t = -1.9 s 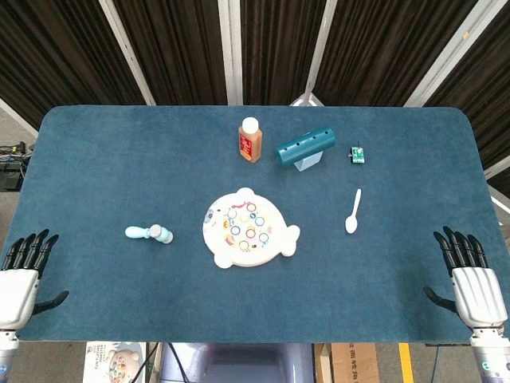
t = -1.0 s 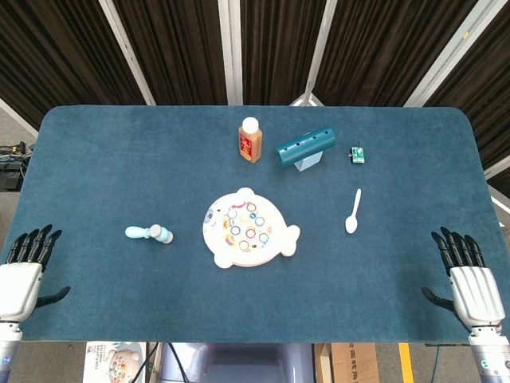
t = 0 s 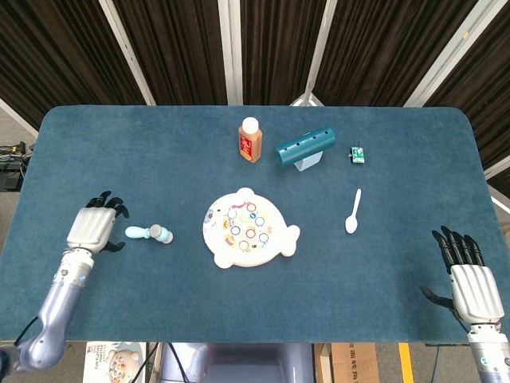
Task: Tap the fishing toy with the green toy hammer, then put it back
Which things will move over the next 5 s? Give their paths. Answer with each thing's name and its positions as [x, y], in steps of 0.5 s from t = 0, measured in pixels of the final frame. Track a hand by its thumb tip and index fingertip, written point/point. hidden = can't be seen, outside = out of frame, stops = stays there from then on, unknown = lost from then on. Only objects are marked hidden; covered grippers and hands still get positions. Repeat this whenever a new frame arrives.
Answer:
light green toy hammer: [151, 233] [151, 233] [151, 233] [151, 233] [151, 232] [151, 231] [151, 229] [162, 222] [182, 208] [202, 198] [213, 197]
left robot hand: [124, 243]/[127, 216] [135, 241]/[139, 220] [145, 239]/[149, 223] [151, 238]/[154, 224] [152, 237]/[154, 224] [152, 237]/[153, 225] [152, 236]/[152, 225] [163, 230]/[162, 219] [183, 217]/[182, 204] [202, 206]/[203, 194] [213, 206]/[215, 194]

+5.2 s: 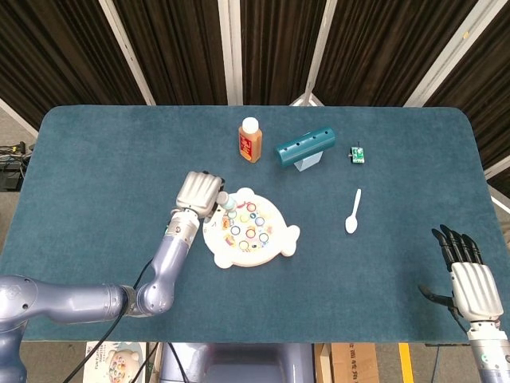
light green toy hammer: [216, 199] [219, 201] [223, 200] [228, 200] [230, 205] [230, 205] [216, 202] [173, 212] [156, 222] [153, 227] [151, 229]
left robot hand: [215, 207]/[218, 195] [218, 210]/[221, 198] [222, 209]/[225, 197] [228, 209]/[231, 197] [230, 213]/[234, 202] [229, 213]/[233, 202] [215, 210]/[218, 198] [172, 221]/[174, 207] [156, 231]/[157, 218] [154, 235]/[153, 223] [153, 237]/[153, 224]

